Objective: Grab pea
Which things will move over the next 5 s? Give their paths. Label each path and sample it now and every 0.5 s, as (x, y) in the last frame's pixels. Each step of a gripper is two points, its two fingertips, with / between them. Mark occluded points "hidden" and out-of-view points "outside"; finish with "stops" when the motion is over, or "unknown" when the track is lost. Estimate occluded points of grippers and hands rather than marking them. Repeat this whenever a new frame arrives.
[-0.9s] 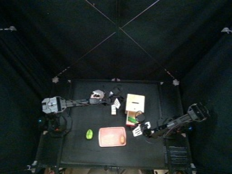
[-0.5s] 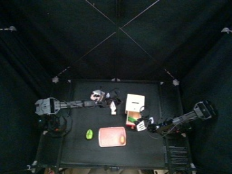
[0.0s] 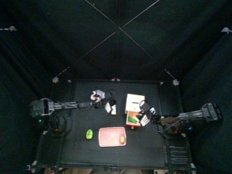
robot's left gripper: (116, 102)/(117, 104) (107, 98)/(108, 99) (105, 96)/(106, 98) (104, 96)/(105, 97) stops
robot's right gripper: (136, 116)/(140, 111) (136, 116)/(139, 110) (133, 117)/(136, 112) (131, 119)/(135, 113) (130, 120)/(134, 114) (129, 120)/(133, 114) (128, 121)/(132, 115) (129, 120)/(132, 115) (129, 119)/(131, 115) (130, 116)/(132, 113) (129, 120)/(132, 115)

